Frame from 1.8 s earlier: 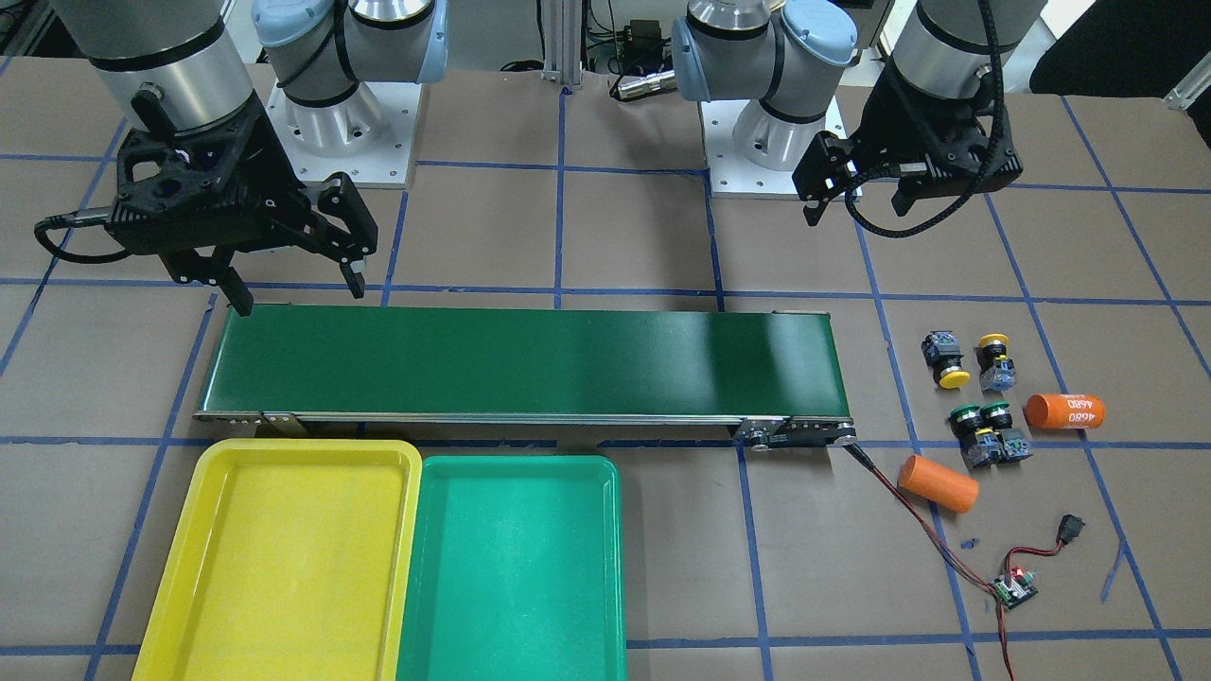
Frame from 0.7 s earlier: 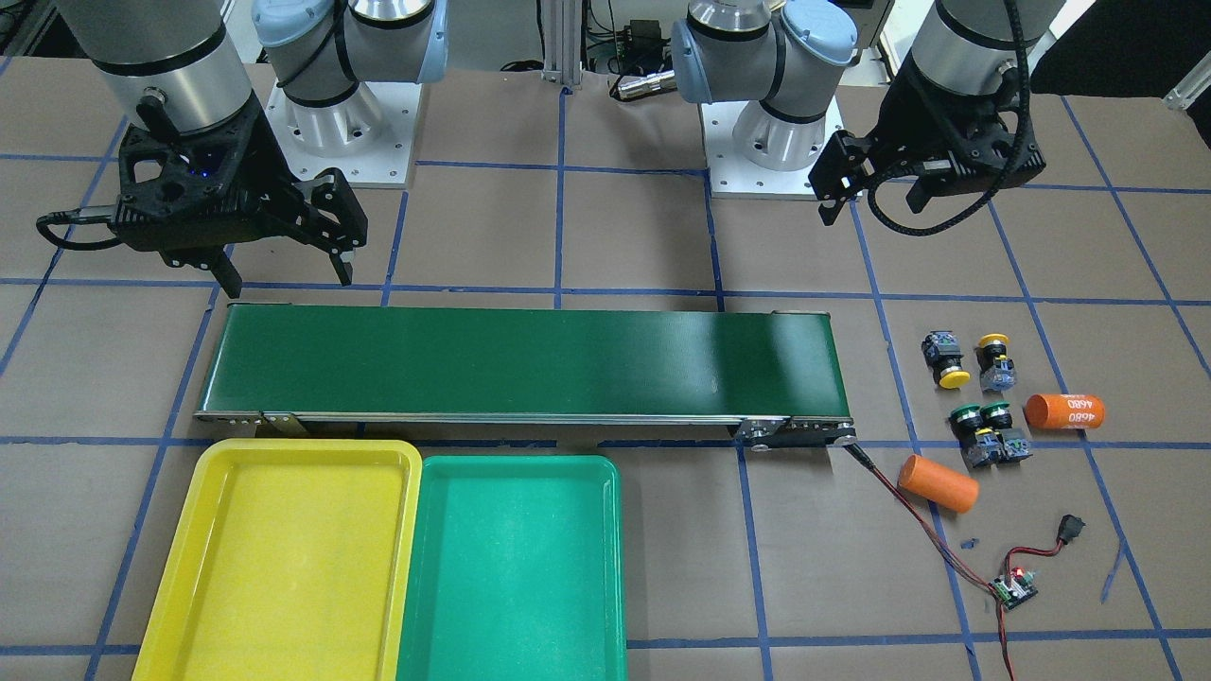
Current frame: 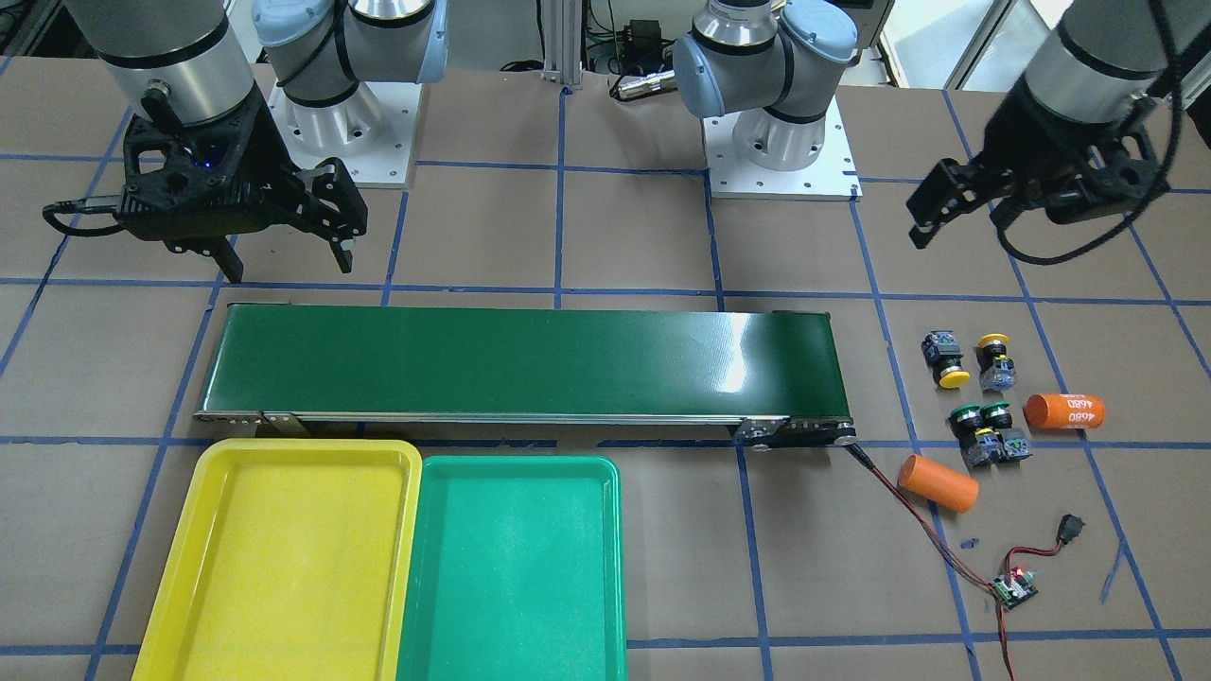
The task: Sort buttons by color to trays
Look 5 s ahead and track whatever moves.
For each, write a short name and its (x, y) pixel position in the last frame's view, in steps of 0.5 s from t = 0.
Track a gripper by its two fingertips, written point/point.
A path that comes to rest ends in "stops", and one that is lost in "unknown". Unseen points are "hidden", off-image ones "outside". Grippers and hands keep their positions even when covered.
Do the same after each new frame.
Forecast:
robot's left gripper: (988, 227)/(914, 243) (1112, 289)/(1042, 303) (1169, 382)/(1099, 391) (1139, 422)/(1077, 430) (1121, 425)/(1062, 432) (1109, 427)/(1051, 433) (1104, 427)/(1047, 433) (1108, 420)/(1049, 426) (1102, 421)/(1043, 426) (1092, 421)/(1033, 421) (1103, 425)/(1045, 422)
robot's right gripper: (344, 268)/(243, 277) (346, 265)/(246, 274) (350, 266)/(251, 277) (352, 269)/(253, 279) (351, 270)/(252, 280) (348, 276)/(248, 287) (349, 290)/(249, 300) (349, 298)/(249, 309) stops

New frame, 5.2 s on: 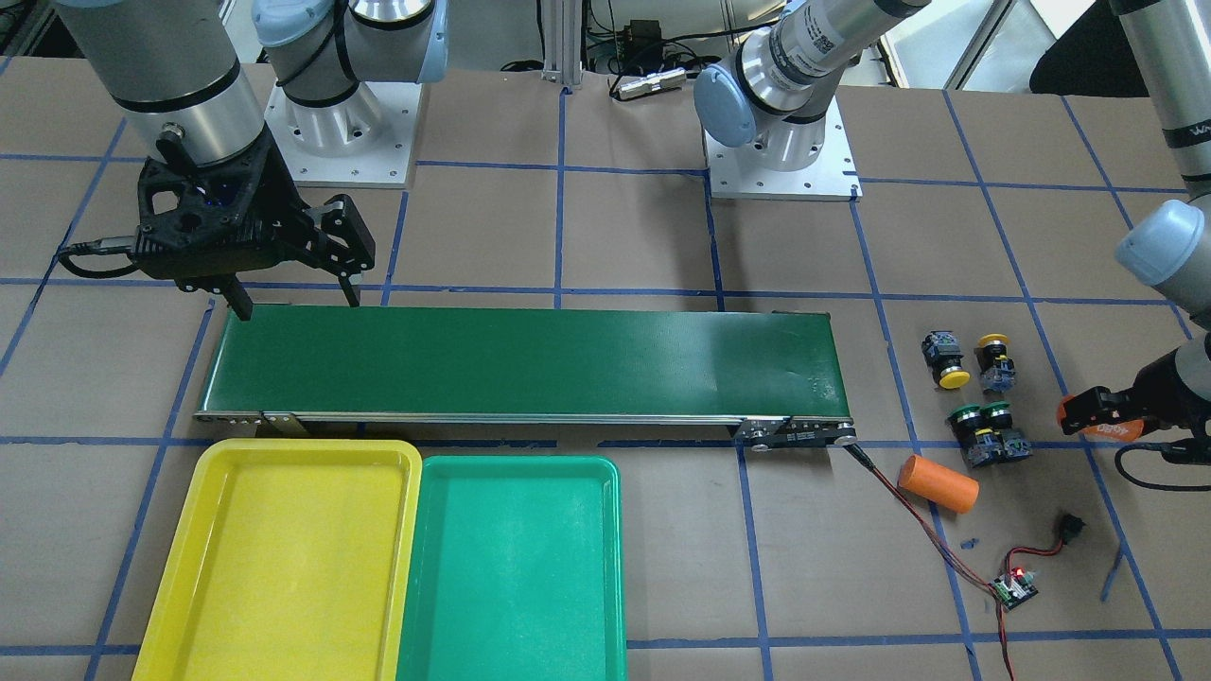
orange cylinder marked 4680: (1099, 418) (1007, 432) (916, 441) (841, 392) (821, 377) (802, 363) (789, 361) (776, 359) (762, 359) (748, 359) (734, 358)
robot's left gripper: (1124, 432)/(1062, 429) (1101, 450)/(1035, 452) (939, 446)/(871, 450) (863, 393)/(801, 402) (845, 371)/(786, 379) (847, 367)/(782, 375) (954, 389)/(883, 399) (1022, 445)/(949, 447) (1003, 485)/(932, 476) (993, 491)/(924, 478) (975, 493)/(909, 478)
robot's right gripper: (352, 302)/(253, 314) (351, 299)/(252, 311) (351, 298)/(251, 310) (350, 298)/(250, 310) (350, 298)/(250, 311) (355, 307)/(257, 322) (364, 322)/(270, 335) (375, 315)/(282, 326) (386, 309)/(294, 321) (389, 305)/(297, 317) (368, 309)/(273, 318)

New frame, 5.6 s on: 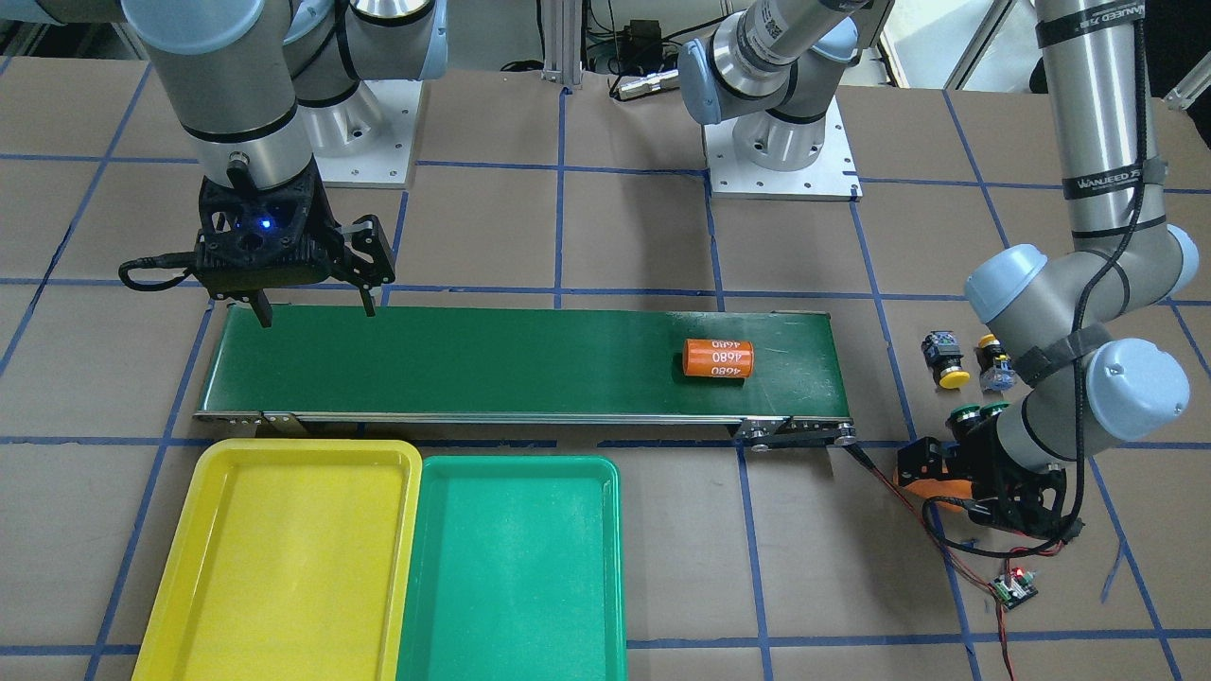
orange cylinder marked 4680: (717, 358) (704, 358) (691, 358) (678, 358) (664, 358) (650, 358) (636, 358) (623, 358) (609, 358) (597, 358) (585, 356)
plain orange cylinder: (939, 486) (937, 487) (935, 488) (932, 491) (927, 496) (925, 497) (924, 499) (926, 501) (933, 499) (942, 494) (944, 456)
robot's left gripper: (965, 496)/(900, 480) (975, 493)/(908, 477) (966, 491)/(900, 475) (970, 492)/(903, 476) (965, 492)/(898, 474) (963, 497)/(897, 472) (956, 502)/(892, 472) (956, 505)/(893, 474) (956, 505)/(893, 475) (974, 502)/(908, 471) (980, 466)/(911, 443)

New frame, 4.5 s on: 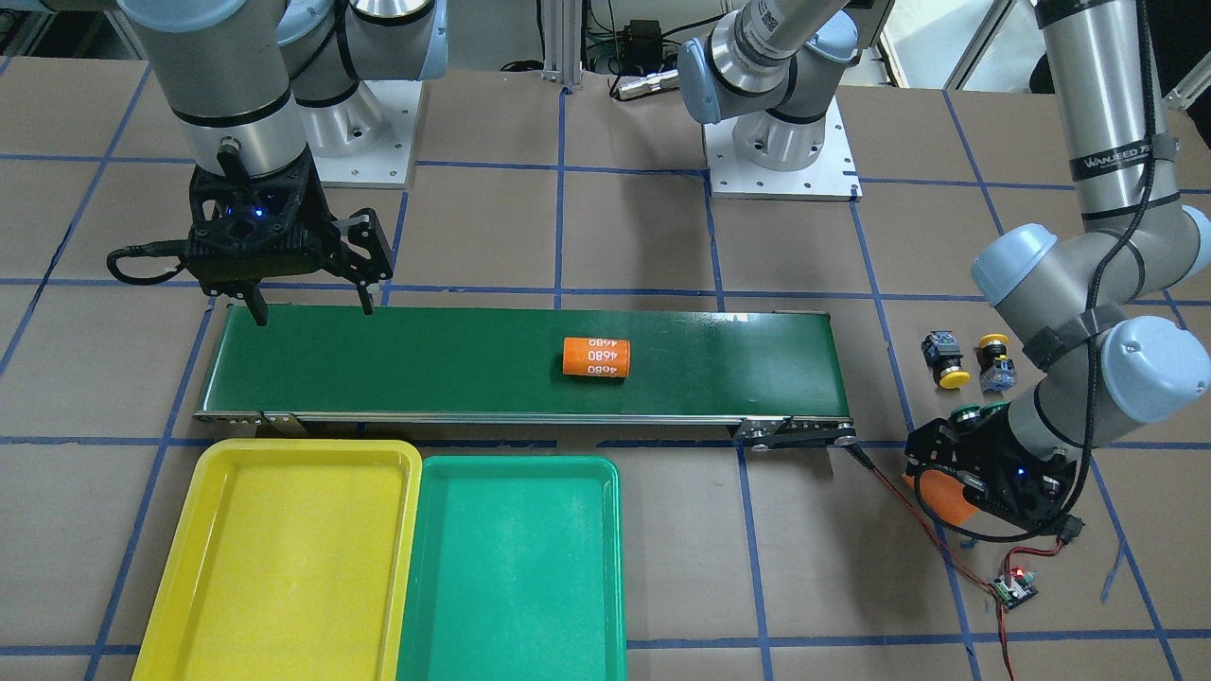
orange cylinder marked 4680: (596, 358) (584, 356) (570, 356) (557, 356) (543, 356) (530, 356) (517, 356) (504, 356) (491, 356) (478, 356) (464, 355)
plain orange cylinder: (942, 494) (944, 454) (887, 413) (825, 372) (798, 356) (792, 351) (788, 349) (773, 350) (759, 352) (745, 354) (732, 354)
robot's left gripper: (975, 502)/(909, 471) (980, 462)/(911, 439) (924, 393)/(857, 383) (847, 345)/(792, 358) (820, 349)/(767, 365) (820, 336)/(764, 352) (817, 335)/(764, 351) (820, 335)/(765, 351) (857, 341)/(796, 355) (1005, 375)/(935, 385) (1054, 433)/(989, 434)

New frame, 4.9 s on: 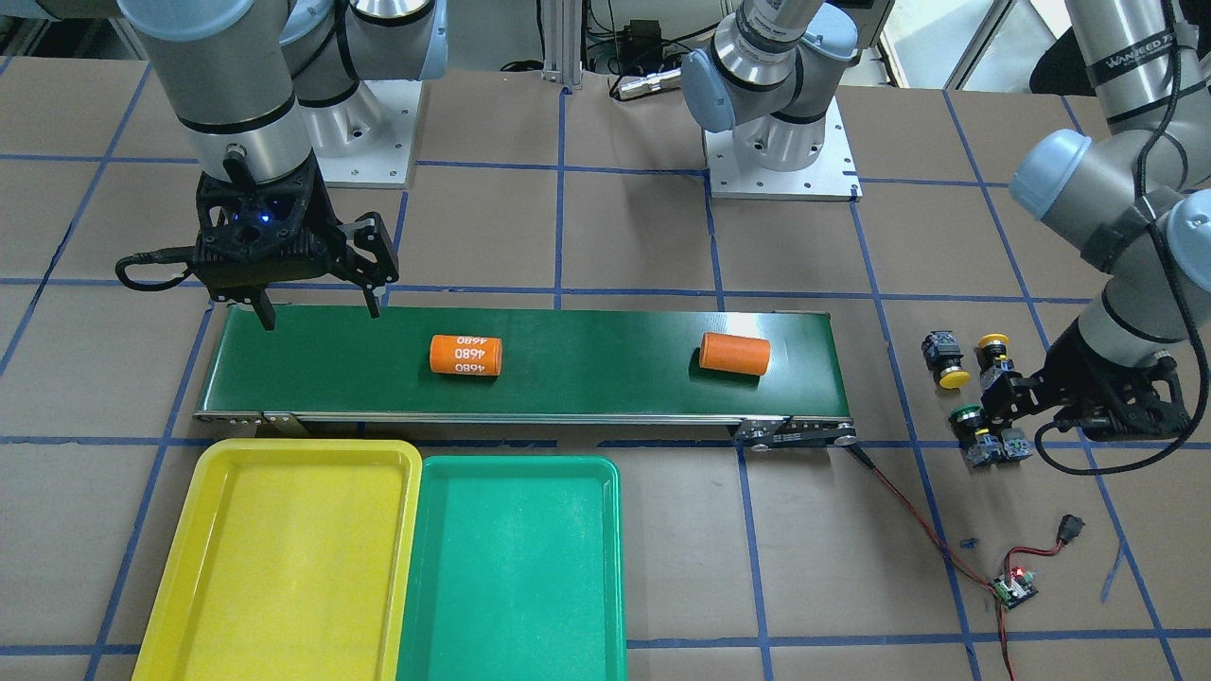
orange cylinder marked 4680: (466, 356) (452, 354) (437, 354) (423, 354) (408, 354) (394, 354) (379, 354) (365, 354) (350, 354) (336, 354) (322, 354)
plain orange cylinder: (734, 354) (720, 356) (707, 358) (694, 358) (681, 357) (666, 357) (652, 356) (638, 356) (624, 356) (610, 356) (596, 356)
green push button: (974, 435) (974, 435) (974, 435) (974, 435) (974, 435) (974, 435) (974, 435) (976, 432) (979, 424) (911, 397) (841, 372)
robot's left gripper: (1054, 426)/(988, 428) (1032, 456)/(980, 452) (1017, 457)/(969, 454) (1005, 456)/(963, 453) (1007, 454)/(965, 451) (1002, 450)/(960, 447) (998, 451)/(960, 448) (992, 451)/(968, 449) (999, 444)/(974, 441) (937, 417)/(911, 416) (848, 383)/(824, 383)

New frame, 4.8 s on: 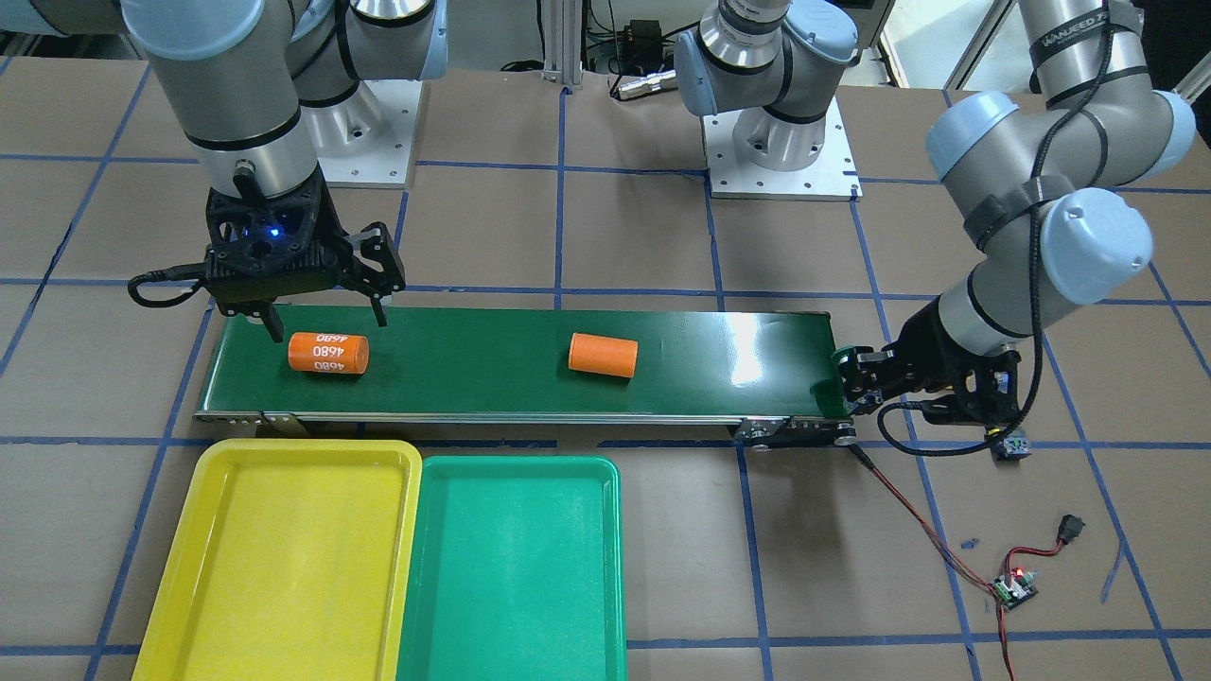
orange cylinder marked 4680: (327, 354) (314, 354) (299, 353) (284, 352) (269, 352) (255, 351) (241, 351) (227, 350) (195, 353) (159, 357) (137, 360)
plain orange cylinder: (602, 356) (588, 356) (574, 355) (560, 354) (547, 354) (533, 354) (519, 354) (505, 354) (493, 354) (482, 354) (469, 353)
green push button: (857, 378) (816, 363) (790, 361) (767, 361) (753, 360) (740, 360) (727, 361) (715, 361) (703, 361) (692, 361) (680, 361)
green push button: (1005, 433) (1005, 433) (1005, 433) (1005, 433) (1005, 433) (1005, 432) (1005, 430) (1005, 428) (962, 407) (913, 383) (865, 365)
robot's left gripper: (872, 395)/(847, 394) (830, 376)/(805, 376) (837, 370)/(784, 367) (949, 381)/(880, 383) (1055, 413)/(987, 411) (1044, 450)/(979, 443) (1037, 457)/(977, 451) (1015, 453)/(988, 450) (1018, 447)/(989, 444) (966, 419)/(936, 415) (872, 389)/(843, 384)
robot's right gripper: (379, 323)/(284, 337) (382, 339)/(288, 355) (382, 346)/(286, 362) (382, 341)/(287, 357) (382, 335)/(287, 350) (381, 336)/(287, 352) (380, 339)/(285, 355) (380, 341)/(284, 357) (382, 335)/(286, 351) (388, 326)/(295, 342) (375, 309)/(278, 324)

